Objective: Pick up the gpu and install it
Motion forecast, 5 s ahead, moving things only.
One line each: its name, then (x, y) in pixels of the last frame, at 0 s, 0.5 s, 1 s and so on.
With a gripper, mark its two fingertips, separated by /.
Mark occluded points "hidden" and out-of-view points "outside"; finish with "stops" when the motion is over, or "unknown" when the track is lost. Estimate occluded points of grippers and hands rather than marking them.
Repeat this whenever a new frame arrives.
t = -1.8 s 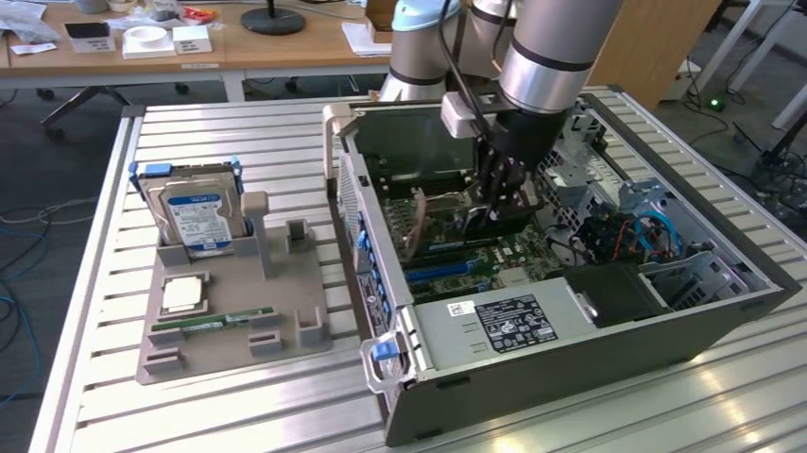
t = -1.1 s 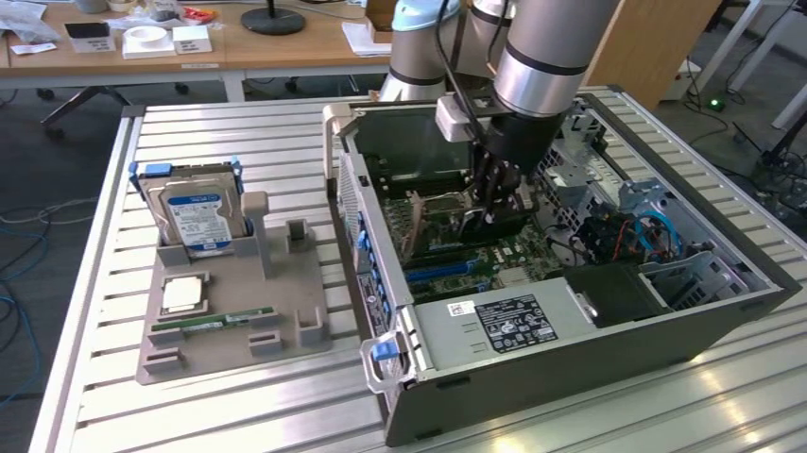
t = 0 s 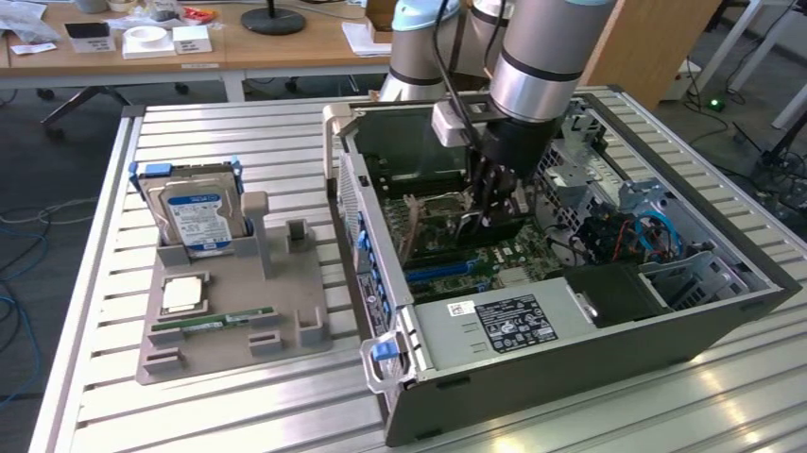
graphics card: (464, 230) (461, 233) (460, 234) (458, 236) (457, 237) (456, 238) (456, 239) (455, 239) stops
gripper: (475, 223)/(480, 232) (473, 225)/(478, 235) (470, 226)/(475, 236) (469, 228)/(473, 238) (468, 229)/(472, 239) (467, 230)/(472, 240) (467, 230)/(472, 240) (465, 231)/(470, 241) stops

